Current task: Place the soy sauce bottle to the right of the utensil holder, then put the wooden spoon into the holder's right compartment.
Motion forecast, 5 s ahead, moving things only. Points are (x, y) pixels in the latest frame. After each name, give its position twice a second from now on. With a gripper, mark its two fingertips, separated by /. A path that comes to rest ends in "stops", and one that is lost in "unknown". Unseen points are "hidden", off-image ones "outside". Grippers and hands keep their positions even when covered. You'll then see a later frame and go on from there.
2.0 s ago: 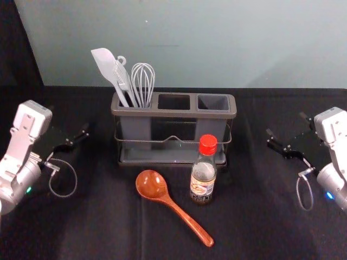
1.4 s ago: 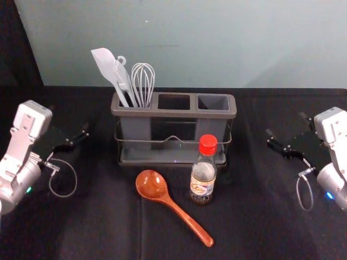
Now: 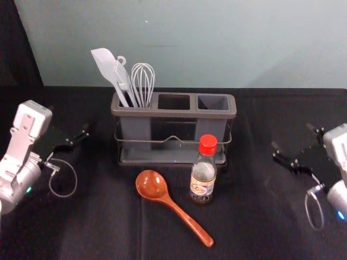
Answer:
soy sauce bottle with red cap: (204, 171) (204, 171) (204, 171) (204, 171) (204, 171) (207, 168) (212, 164) (219, 158) (232, 148) (245, 138) (252, 132)
robot's right gripper: (277, 146)/(310, 128) (266, 159)/(300, 140) (226, 169)/(257, 147) (199, 160)/(229, 138) (190, 154)/(221, 131) (192, 148)/(215, 132) (198, 144)/(210, 135) (225, 130)/(237, 122) (259, 122)/(272, 116) (255, 109)/(267, 104) (253, 102)/(265, 98)

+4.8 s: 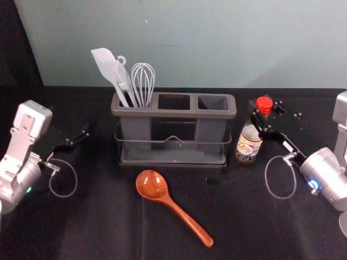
soy sauce bottle with red cap: (253, 132) (249, 131) (247, 132) (245, 134) stops
robot's right gripper: (253, 104)/(265, 99) (250, 103)/(262, 99) (249, 101)/(275, 91) (246, 102)/(280, 87) (214, 121)/(246, 102) (167, 158)/(197, 135) (162, 165)/(191, 141) (162, 164)/(192, 141) (156, 181)/(184, 159) (153, 193)/(181, 172) (144, 195)/(171, 174)

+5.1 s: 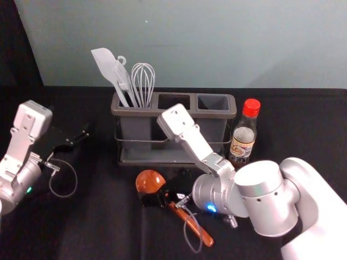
wooden spoon: (172, 205) (172, 205) (171, 205) (171, 205) (171, 205) (170, 205) (170, 205) (176, 200) (191, 187) (206, 173) (220, 149)
robot's right gripper: (143, 196)/(170, 175) (143, 197)/(170, 176) (138, 198)/(165, 177) (137, 198)/(163, 177) (136, 198)/(162, 176) (134, 196)/(160, 174) (134, 196)/(159, 175) (135, 193)/(157, 175) (136, 186)/(160, 168) (154, 160)/(180, 142) (196, 123)/(227, 105)

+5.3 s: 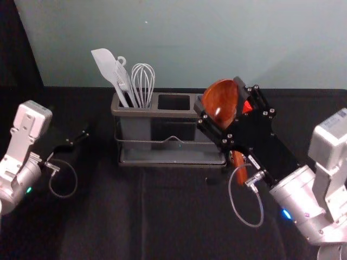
wooden spoon: (226, 126) (225, 121) (225, 120) (223, 83) (223, 53) (221, 47) (216, 64) (214, 85) (213, 96) (213, 103) (209, 106)
robot's right gripper: (200, 103)/(236, 82) (200, 99)/(238, 78) (200, 99)/(238, 77) (200, 60)/(237, 38) (201, 23)/(236, 7) (205, 16)/(239, 6) (200, 31)/(233, 22) (201, 53)/(232, 45) (201, 64)/(231, 57) (201, 66)/(232, 58) (204, 49)/(242, 40)

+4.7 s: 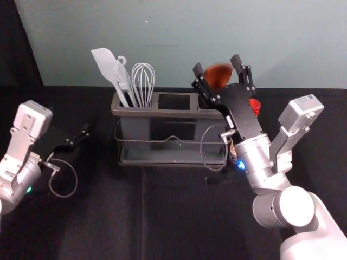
wooden spoon: (214, 106) (206, 106) stops
robot's right gripper: (199, 66)/(235, 57) (210, 33)/(251, 23) (229, 10)/outside (298, 12)/(346, 1) (309, 80)/outside (297, 115)/(335, 106) (283, 117)/(318, 106) stops

